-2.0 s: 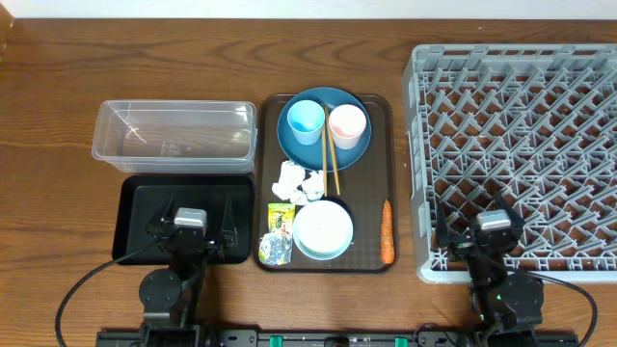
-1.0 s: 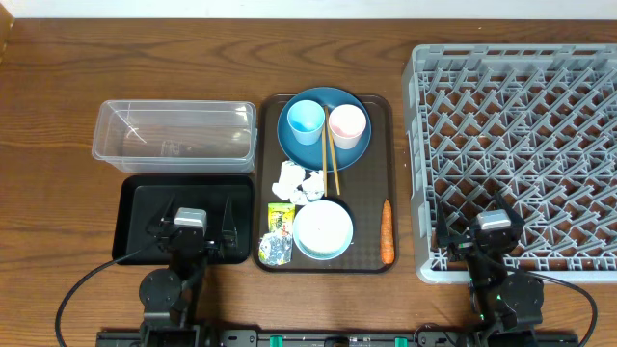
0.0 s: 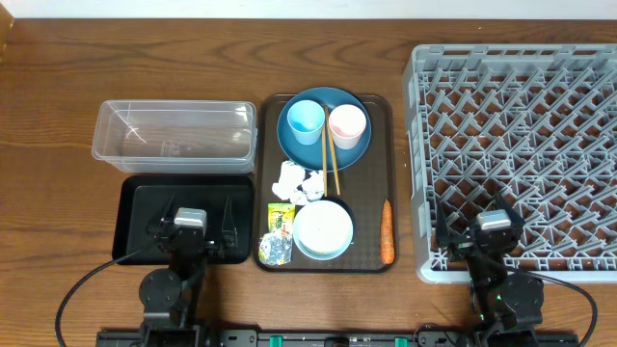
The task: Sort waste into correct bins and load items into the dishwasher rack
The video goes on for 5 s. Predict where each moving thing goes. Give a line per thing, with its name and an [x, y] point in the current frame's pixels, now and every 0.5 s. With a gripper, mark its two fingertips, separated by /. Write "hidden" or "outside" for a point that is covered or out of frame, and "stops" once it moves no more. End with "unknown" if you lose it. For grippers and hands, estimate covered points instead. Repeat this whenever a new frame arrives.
left gripper: [173, 197]/[228, 198] [173, 197]/[228, 198] [173, 197]/[228, 198] [173, 197]/[228, 198] [190, 193]/[247, 204] [201, 189]/[253, 215] [253, 189]/[258, 197] [255, 187]/[260, 194] [238, 187]/[243, 201] [244, 184]/[248, 207] [271, 190]/[271, 215]

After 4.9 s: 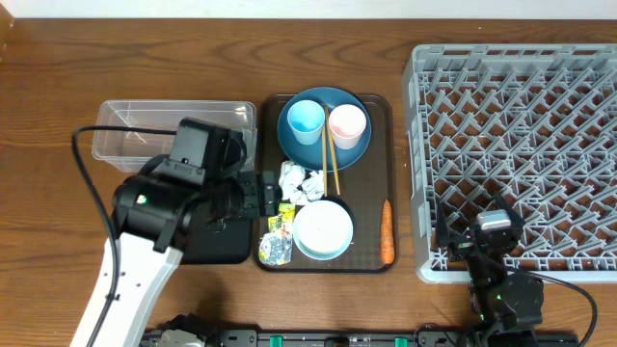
yellow foil wrapper: [277, 234] [277, 234] [277, 234] [277, 234] [277, 234] [271, 226] [244, 185] [218, 143] [189, 143] [183, 148] [183, 149]
left gripper: [273, 185]/[274, 208] [263, 212]/[262, 243] [276, 214]/[272, 246] [280, 219]/[270, 251] [280, 224]/[272, 246] [275, 221]/[268, 234] [248, 184]/[243, 197] [220, 147]/[218, 159] [195, 141]/[197, 150] [190, 127]/[185, 155] [231, 145]/[231, 176]

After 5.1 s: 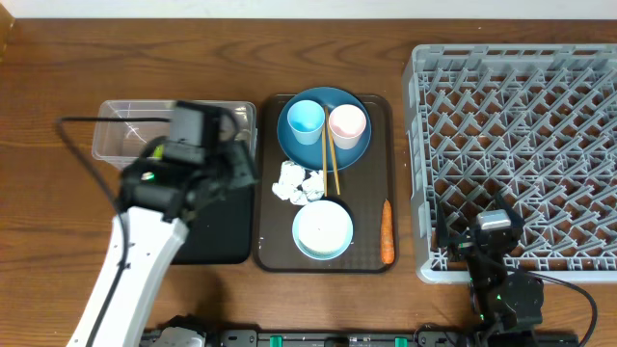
crumpled white napkin: [288, 179] [288, 179] [288, 179] [288, 179] [288, 179] [288, 179] hidden hidden hidden [223, 147] hidden
left gripper: [241, 150]/[243, 181] [286, 161]/[282, 189] [295, 165]/[286, 190] [297, 164]/[285, 187] [295, 169]/[287, 193] [292, 176]/[288, 187] [280, 174]/[276, 184] [250, 160]/[248, 171] [228, 140]/[227, 155] [239, 143]/[238, 165] [269, 162]/[268, 187]

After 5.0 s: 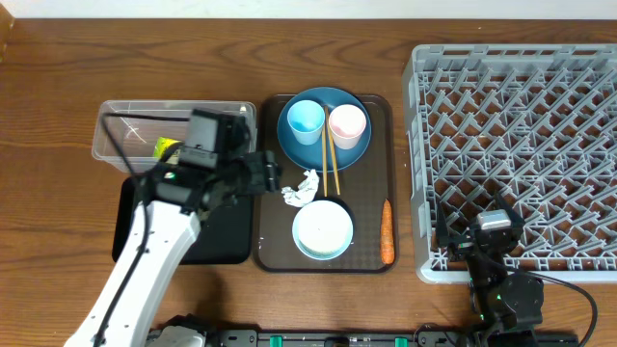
crumpled white napkin: [302, 190] [302, 190] [302, 190] hidden hidden hidden [294, 195] hidden hidden hidden [176, 139]
left gripper: [269, 162]/[268, 187] [293, 170]/[290, 194] [309, 173]/[303, 199] [307, 179]/[301, 198] [305, 184]/[300, 197] [302, 187]/[297, 197] [280, 173]/[276, 184] [229, 146]/[229, 157] [191, 127]/[192, 143] [217, 127]/[209, 158] [298, 197]/[293, 226]

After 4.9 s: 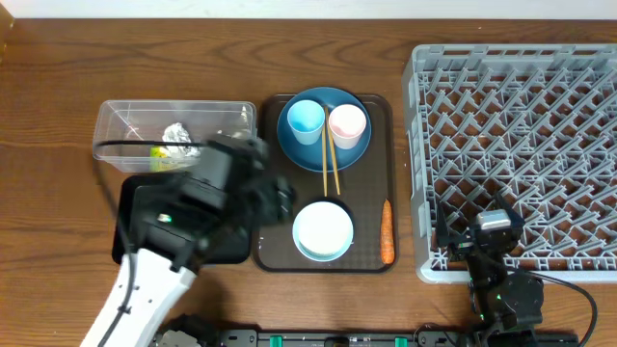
light blue bowl: [323, 231] [323, 231] [323, 231] [323, 231] [323, 231] [323, 231] [323, 231] [323, 231] [323, 231] [318, 232] [309, 233]
white rice: [323, 229] hidden hidden hidden hidden [323, 229] [323, 229] [323, 229] [323, 229] [318, 230] [309, 232]
left gripper: [284, 189]/[281, 219] [353, 227]/[341, 254] [357, 232]/[342, 248] [362, 236]/[343, 241] [365, 240]/[344, 236] [364, 242]/[343, 235] [362, 243]/[342, 236] [359, 243]/[344, 237] [355, 242]/[345, 238] [349, 241]/[341, 237] [341, 240]/[334, 236]

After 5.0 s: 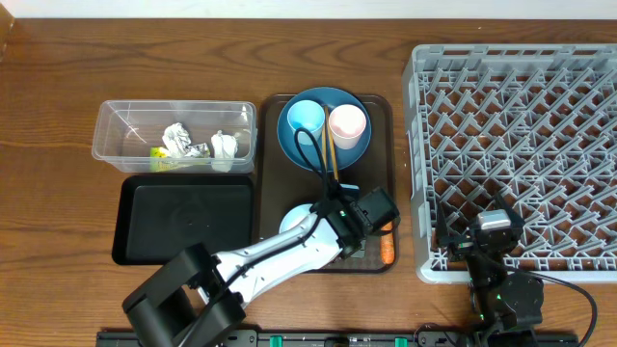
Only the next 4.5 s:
light blue bowl: [309, 233] hidden hidden hidden [208, 181] [201, 184] [192, 187] [185, 190] [190, 193] [195, 195]
white rice: [309, 232] hidden hidden hidden [202, 191] [195, 203] [185, 219] [178, 232] [182, 235] [185, 238]
left gripper: [341, 240]/[334, 236] [317, 227]/[309, 223] [291, 212]/[284, 209] [257, 191]/[251, 192] [224, 170]/[218, 176] [205, 169]/[199, 176] [190, 174]/[183, 180] [179, 178]/[171, 184] [183, 181]/[175, 187] [186, 184]/[178, 191]

